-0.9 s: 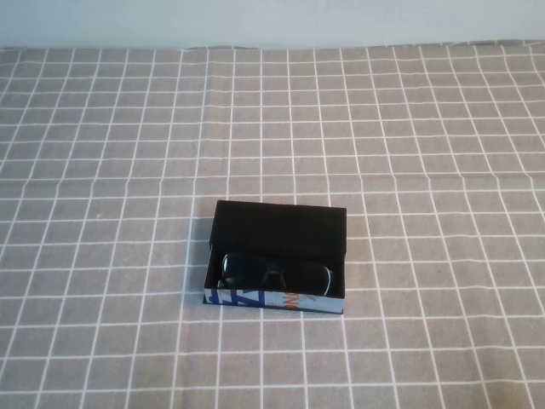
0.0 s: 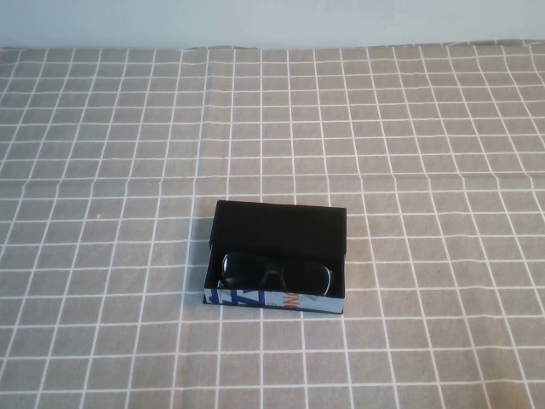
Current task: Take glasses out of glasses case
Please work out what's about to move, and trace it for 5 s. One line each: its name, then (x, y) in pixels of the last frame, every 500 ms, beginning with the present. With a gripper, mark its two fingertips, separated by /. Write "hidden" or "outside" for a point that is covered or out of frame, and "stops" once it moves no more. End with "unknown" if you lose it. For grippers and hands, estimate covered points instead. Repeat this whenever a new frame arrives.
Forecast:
robot's right gripper: outside outside outside outside (476, 252)/(476, 252) (306, 262)/(308, 260) (280, 280)/(285, 259) (278, 277)/(283, 254) (280, 278)/(284, 256) (274, 280)/(279, 258) (277, 290)/(282, 269)

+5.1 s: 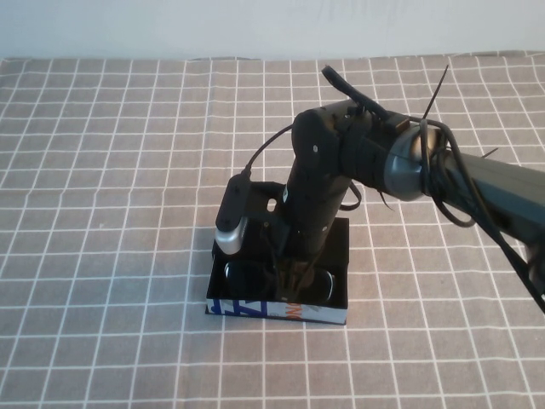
black-framed glasses: (278, 282) (280, 278) (290, 230) (332, 243) (381, 271) (410, 288) stops
robot's right gripper: (277, 289)/(282, 268) (280, 284)/(281, 279) (280, 239)/(283, 234) (374, 222)/(380, 220) (408, 267)/(414, 268) (409, 273)/(440, 273) (488, 273)/(489, 273) outside outside outside outside

